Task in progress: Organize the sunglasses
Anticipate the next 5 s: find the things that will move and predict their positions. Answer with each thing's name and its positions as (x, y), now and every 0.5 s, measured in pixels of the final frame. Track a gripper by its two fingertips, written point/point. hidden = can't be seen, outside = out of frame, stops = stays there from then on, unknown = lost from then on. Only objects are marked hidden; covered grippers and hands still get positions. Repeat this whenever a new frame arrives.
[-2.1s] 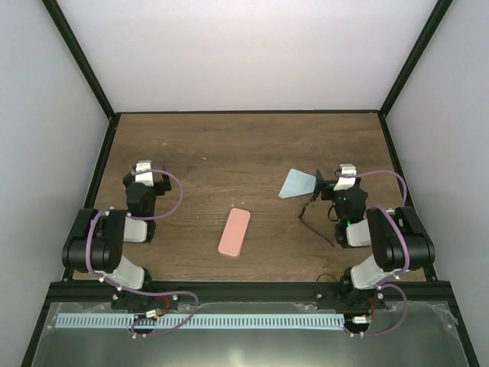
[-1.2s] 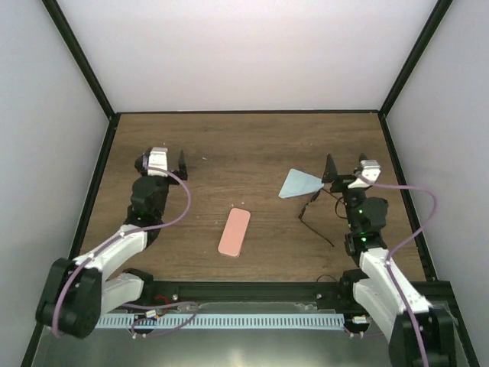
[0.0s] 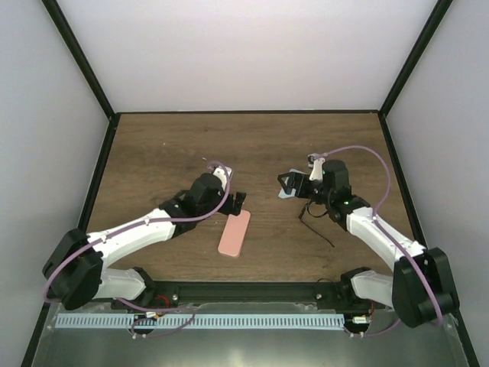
left gripper: (227, 191)/(246, 193) (231, 199)/(250, 201) (233, 206)/(252, 209) (232, 217)/(254, 222) (229, 218)/(251, 222) (229, 220)/(250, 225) (228, 222)/(248, 228) (230, 221)/(250, 228) (232, 221)/(252, 228) (232, 222)/(252, 229) (233, 220)/(250, 225)

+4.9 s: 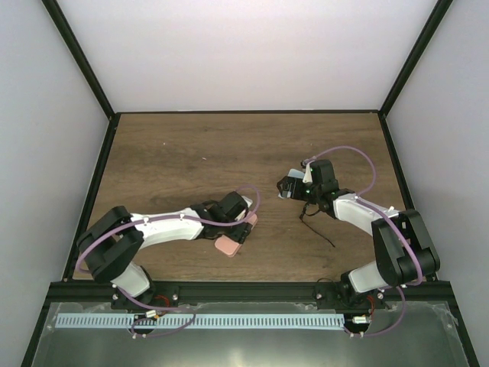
pink glasses case: (236, 234) (239, 202) (235, 200) (239, 201) (244, 202) stops
black sunglasses: (320, 215) (312, 212) (295, 205) (294, 206) (290, 204) (284, 197) (280, 193) (278, 192) (276, 191) (273, 189) (269, 190)
left gripper: (231, 222)/(250, 229) (241, 200)/(251, 194) (239, 200)/(247, 193) (244, 200)/(251, 194) stops
right gripper: (277, 184)/(283, 196) (271, 188)/(281, 202) (263, 189)/(277, 207) (256, 195)/(271, 210) (253, 196)/(267, 209) stops

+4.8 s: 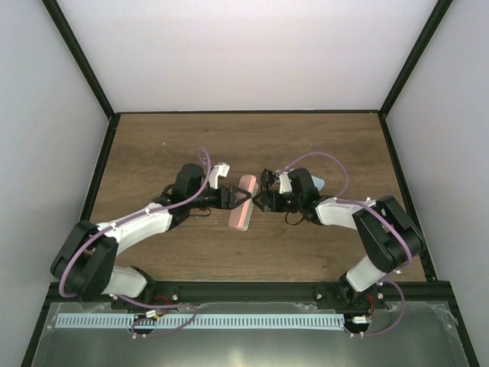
pink glasses case: (243, 203) (242, 206) (241, 209) (238, 211) (237, 212) (237, 212) (237, 212) (237, 212) (236, 210) (232, 203) (230, 201)
black sunglasses: (268, 187) (271, 194) (273, 199) stops
left gripper: (245, 200)/(251, 196) (244, 200)/(250, 197) (242, 201)/(249, 198) (241, 200)/(247, 196) (240, 197)/(246, 194) (233, 201)/(239, 189) (234, 256)/(243, 246) (235, 239)/(252, 239) (234, 224)/(254, 230) (229, 214)/(247, 220) (227, 216)/(252, 224)
right gripper: (253, 199)/(264, 210) (254, 193)/(266, 206) (255, 189)/(267, 203) (255, 188)/(267, 203) (256, 187)/(267, 203) (263, 182)/(272, 200) (275, 180)/(276, 197) stops

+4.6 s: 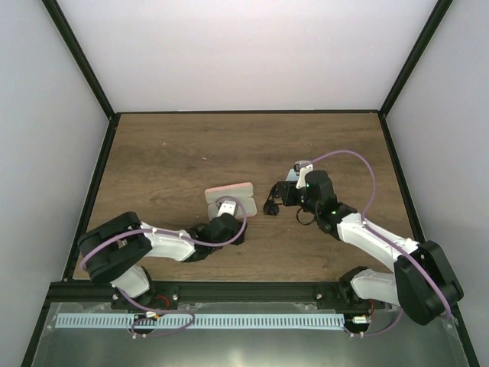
left gripper: (227, 212)/(244, 217) (228, 218)/(255, 227) (228, 224)/(266, 236) (242, 218)/(275, 228) (251, 214)/(281, 220) (241, 215)/(273, 218) (240, 214)/(271, 216) (248, 205)/(276, 208) (258, 207)/(281, 214) (269, 213)/(286, 223) (270, 210)/(285, 223)

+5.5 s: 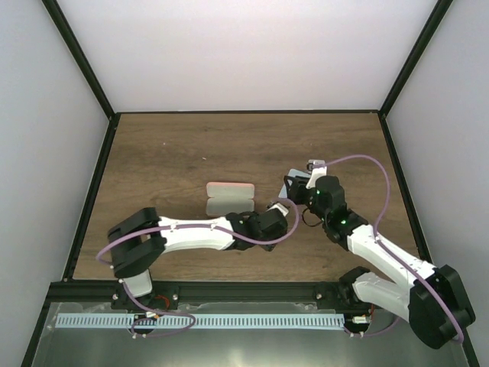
left gripper: (270, 207)/(284, 222) (246, 207)/(266, 217) (227, 217)/(243, 215) (214, 224)/(228, 217) (210, 225)/(225, 217) (212, 225)/(227, 219) (214, 226)/(228, 220) (215, 227)/(230, 221) (216, 227)/(230, 222) stops
right gripper: (284, 177)/(287, 196) (283, 186)/(285, 204) (279, 196)/(280, 214) (276, 206)/(277, 224) (270, 209)/(274, 227) (268, 209)/(273, 228) (266, 209)/(272, 229) (267, 212)/(273, 230) (271, 210)/(277, 227) (277, 205)/(283, 220) (276, 205)/(282, 221)

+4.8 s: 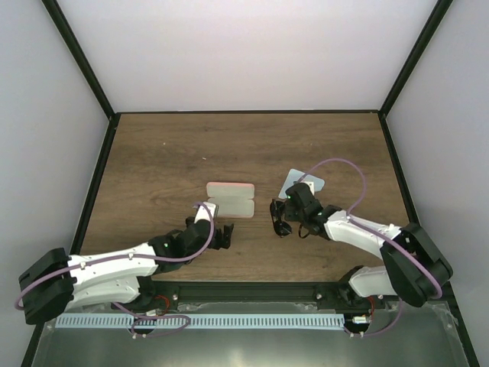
pink glasses case: (230, 200) (230, 200) (230, 200) (230, 200) (230, 200) (230, 200) (230, 200) (219, 193) (212, 187) stops
black sunglasses: (280, 219) (284, 218) (297, 214) (311, 211) stops
light blue cleaning cloth: (300, 183) (300, 183) (300, 183) (300, 183) (300, 183) (300, 183) (300, 183) (300, 183) (299, 183) (295, 183) (285, 188)
left gripper: (219, 229)/(233, 224) (220, 228)/(235, 223) (224, 229)/(239, 225) (228, 231)/(244, 228) (252, 234)/(267, 233) (271, 229)/(286, 228) (267, 218)/(281, 221) (251, 208)/(264, 211) (241, 202)/(254, 203) (239, 190)/(254, 187) (230, 187)/(246, 181)
right gripper: (278, 204)/(284, 219) (278, 206)/(284, 223) (291, 204)/(296, 221) (304, 203)/(308, 219) (311, 201)/(311, 218) (310, 201)/(310, 218) (310, 201)/(310, 218) (309, 200)/(310, 217) (304, 196)/(305, 213) (287, 187)/(287, 201) (273, 188)/(273, 202)

